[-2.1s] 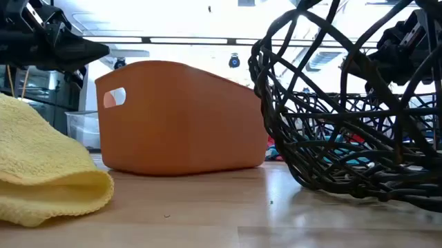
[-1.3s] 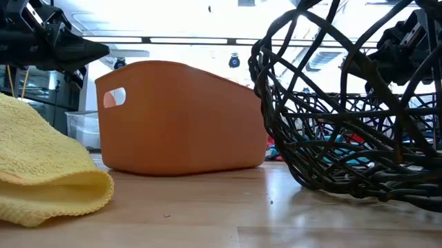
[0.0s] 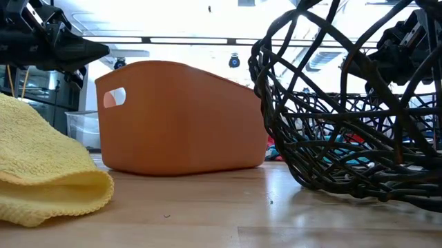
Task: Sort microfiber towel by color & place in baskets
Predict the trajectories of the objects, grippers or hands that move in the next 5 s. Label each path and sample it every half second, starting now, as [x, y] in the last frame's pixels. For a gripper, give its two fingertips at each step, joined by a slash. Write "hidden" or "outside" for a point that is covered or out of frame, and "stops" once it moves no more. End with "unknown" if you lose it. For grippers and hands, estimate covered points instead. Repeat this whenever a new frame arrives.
teal towel 1: [321, 150] [321, 150] [321, 150] [321, 150] [321, 150] [321, 150] [321, 150] [321, 150] [315, 140] [280, 56] [425, 31]
robot's right gripper: [339, 80]/[339, 80] [339, 80]/[339, 80] [339, 80]/[339, 80] [339, 80]/[339, 80] [340, 42]/[340, 42] [290, 41]/[290, 42] [278, 119]/[295, 120] [287, 151]/[305, 146] [297, 139]/[299, 139] [291, 19]/[291, 19] outside

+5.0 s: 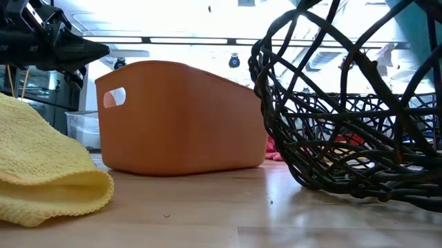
teal towel 1: [425, 31] [416, 93] [415, 122] [414, 130] stops
teal towel 2: hidden hidden hidden hidden hidden hidden hidden hidden hidden [330, 25] [403, 53]

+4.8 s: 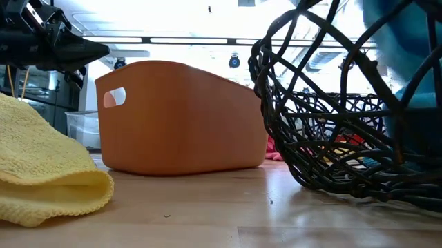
teal towel 1: [414, 130] [412, 136] [411, 141] stops
teal towel 2: [409, 41] [395, 71] [383, 100] [381, 118] stops
robot's left gripper: [108, 50]/[108, 50] [108, 50]/[108, 50] [108, 50]/[108, 50] [108, 50]/[108, 50] [107, 22]/[107, 22] outside outside outside outside stops
robot's right gripper: outside outside [431, 10]/[431, 22] outside outside/[296, 5] outside/[262, 11] outside outside outside outside outside

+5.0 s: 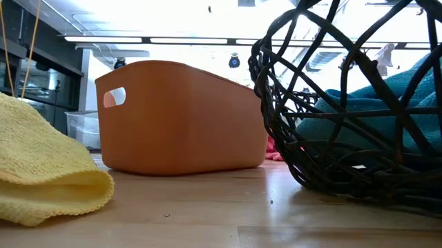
teal towel 2: [381, 118] [381, 118] [381, 118] [381, 118] [380, 124] [379, 132] [378, 136] stops
teal towel 3: hidden [69, 93] [149, 26] hidden [407, 50] [390, 63] [376, 72] stops
yellow towel: [43, 167] [125, 85] [117, 166] [110, 190] stops
pink towel 1: hidden [110, 86] [99, 130] [97, 141] [97, 141] [97, 141] [96, 135] [94, 120] [45, 10] [87, 49] [119, 93]
robot's left gripper: outside outside outside outside outside outside outside [52, 93]/outside outside outside [129, 45]/[129, 45]

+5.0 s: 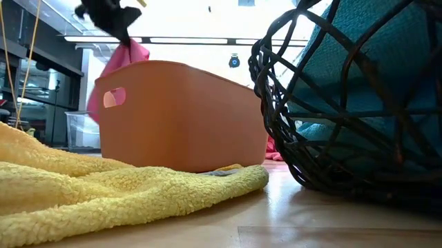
pink towel 1: [119, 93] [121, 107] [122, 120] [117, 128] [113, 135] [110, 140] stops
pink towel 2: [275, 149] [275, 149] [275, 149] [275, 149] [275, 149] [275, 149] [275, 149] [275, 149] [275, 149] [275, 143] [254, 123]
robot's left gripper: [129, 45]/[129, 45] [127, 55]/[127, 55] [135, 64]/[135, 64] [123, 95]/[125, 95] [129, 74]/[137, 68] [129, 25]/[135, 12] [138, 23]/[143, 7] [139, 24]/[144, 9] [139, 24]/[144, 9] [144, 9]/outside outside
robot's right gripper: outside outside outside outside outside [251, 63]/[275, 69] [265, 133]/[288, 130] [280, 149]/[303, 145] [271, 158]/[296, 156] [287, 159]/[288, 159] [250, 71]/[250, 71]

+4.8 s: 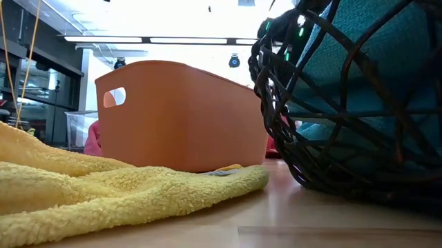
pink towel 2: [276, 133] [220, 108] [163, 83] [115, 70] [103, 103] [97, 117] stops
robot's left gripper: outside outside outside outside outside outside outside outside outside [112, 96]/[0, 99] [120, 201]/[2, 227]
robot's right gripper: [277, 117]/[277, 117] [211, 31]/[211, 31] [158, 18]/[158, 18] [132, 56]/[132, 56] [140, 81]/[145, 88] [176, 52]/[184, 71] [246, 55]/[252, 64] [260, 16]/[268, 27] outside stops

